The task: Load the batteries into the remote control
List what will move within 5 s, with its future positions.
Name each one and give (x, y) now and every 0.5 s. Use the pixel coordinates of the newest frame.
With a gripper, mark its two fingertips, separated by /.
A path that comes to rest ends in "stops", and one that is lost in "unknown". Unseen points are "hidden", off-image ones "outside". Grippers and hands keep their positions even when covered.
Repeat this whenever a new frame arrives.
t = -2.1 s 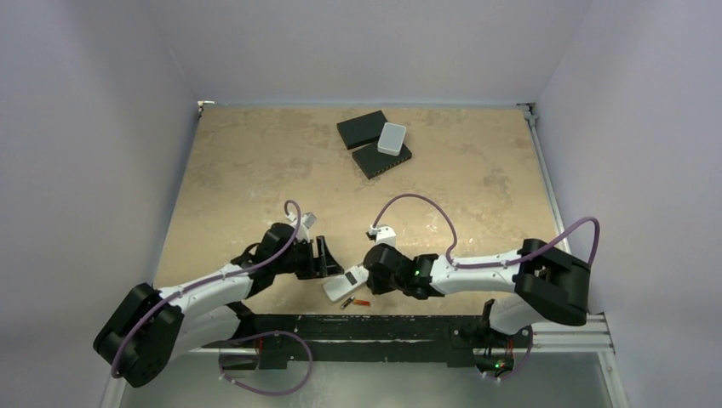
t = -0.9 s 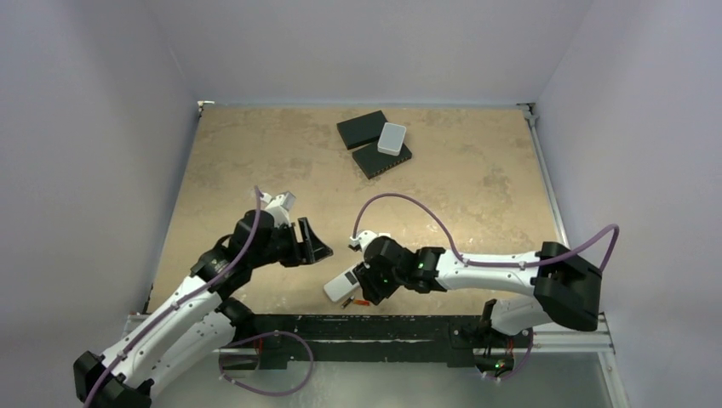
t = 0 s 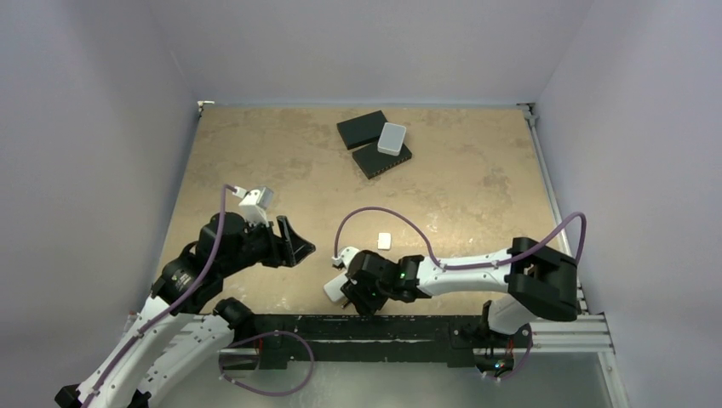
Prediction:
robot's left gripper: (294, 244)/(314, 246) (293, 244)/(313, 246) (296, 244)/(315, 246) (304, 246)/(323, 247) (317, 252)/(334, 251) (325, 251)/(341, 250) stops
robot's right gripper: (358, 311)/(368, 298) (363, 307)/(368, 301) (364, 306)/(365, 306) (378, 303)/(379, 303) (381, 282)/(381, 281) (376, 273)/(376, 273) (372, 272)/(372, 272) stops

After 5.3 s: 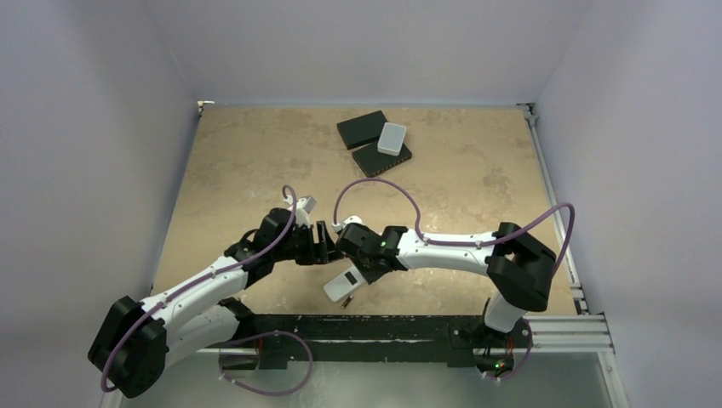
robot's left gripper: (325, 255)/(342, 254) (325, 255)/(342, 255) (325, 255)/(342, 255) (330, 254)/(346, 253) (335, 254)/(350, 253) (342, 257)/(355, 256) (345, 257)/(357, 255) (345, 258)/(357, 256) (343, 263)/(353, 262) (339, 271)/(347, 269) (336, 276)/(342, 275)

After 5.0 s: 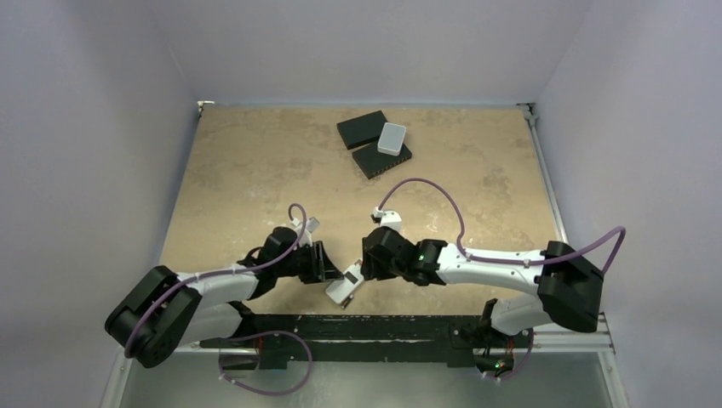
robot's left gripper: (337, 276)/(343, 275) (334, 279)/(340, 278) (338, 259)/(348, 258) (344, 258)/(353, 257) (349, 256)/(355, 255) stops

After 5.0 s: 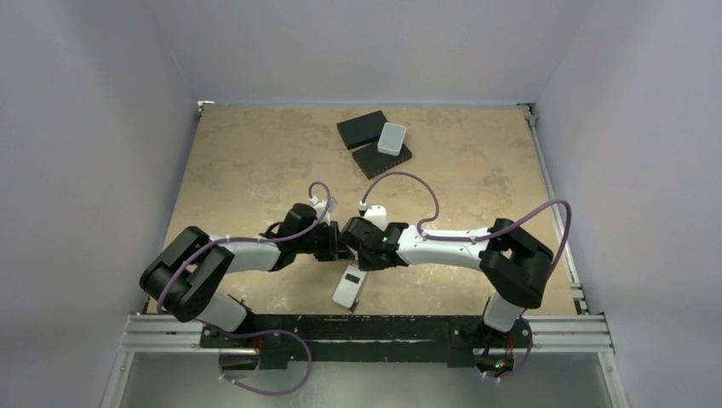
robot's left gripper: (352, 256)/(355, 256) (353, 253)/(355, 253) (353, 256)/(356, 256) (354, 252)/(358, 252) (341, 248)/(352, 248) (321, 256)/(342, 254) (311, 255)/(335, 254) (304, 251)/(328, 251) (296, 249)/(321, 251) (299, 250)/(323, 253) (282, 248)/(309, 247)
robot's right gripper: (366, 263)/(369, 263) (367, 260)/(371, 260) (366, 255)/(372, 254) (379, 269)/(386, 267) (372, 292)/(384, 287) (366, 311)/(379, 301) (354, 310)/(369, 296) (341, 318)/(356, 301) (343, 316)/(356, 296) (352, 311)/(360, 294) (353, 310)/(358, 297)

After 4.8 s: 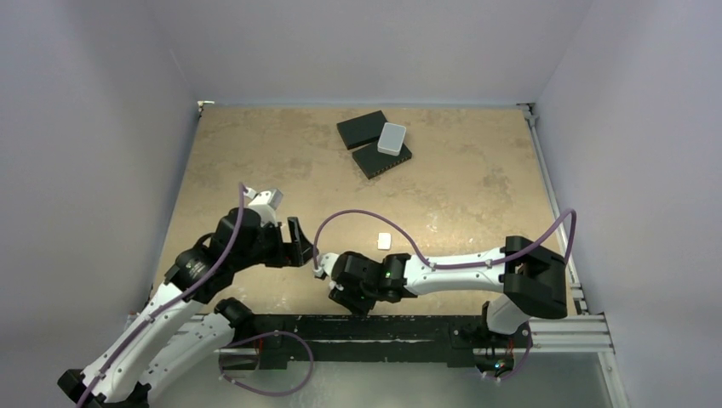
robot's left gripper: (291, 250)/(317, 250) (276, 247)/(302, 245) (272, 249)/(299, 247) (274, 250)/(301, 248) (288, 260)/(312, 258) (309, 280)/(329, 274) (325, 287)/(341, 276) (346, 298)/(362, 289) (352, 301)/(372, 293) (353, 295)/(374, 285) (346, 294)/(368, 284)
robot's right gripper: (353, 311)/(359, 297) (354, 312)/(360, 299) (355, 318)/(360, 305) (357, 316)/(359, 312) (368, 305)/(371, 302) (377, 267)/(380, 265) (364, 243)/(367, 241) (363, 243)/(365, 241) (362, 242)/(365, 240) (364, 248)/(367, 246) (365, 252)/(368, 250)

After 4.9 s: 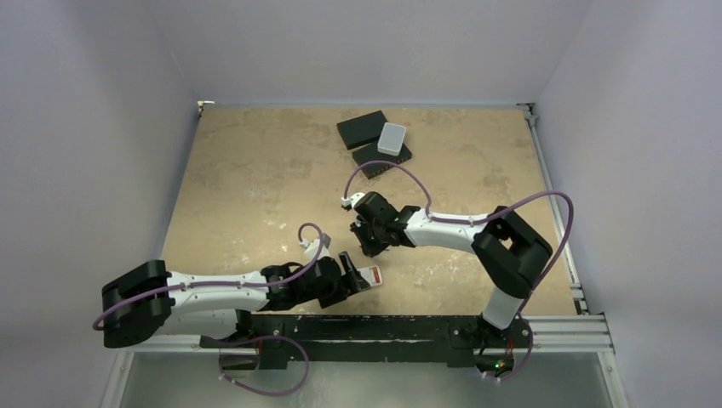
orange battery: (378, 275) (378, 279) (373, 284) (368, 290) (362, 295) stops
robot's left gripper: (346, 294)/(368, 284) (344, 289)/(366, 280) (345, 282)/(368, 274) (346, 272)/(369, 266) (355, 266)/(380, 263) (340, 259)/(366, 257) (317, 252)/(343, 250) (301, 237)/(326, 241) (293, 231)/(317, 240) (286, 231)/(309, 241) (281, 232)/(305, 242)
robot's right gripper: (365, 251)/(368, 249) (375, 260)/(378, 258) (380, 275)/(383, 274) (377, 290)/(380, 288) (381, 291)/(383, 289) (379, 291)/(381, 289) (372, 287)/(374, 284) (363, 292)/(365, 289) stops

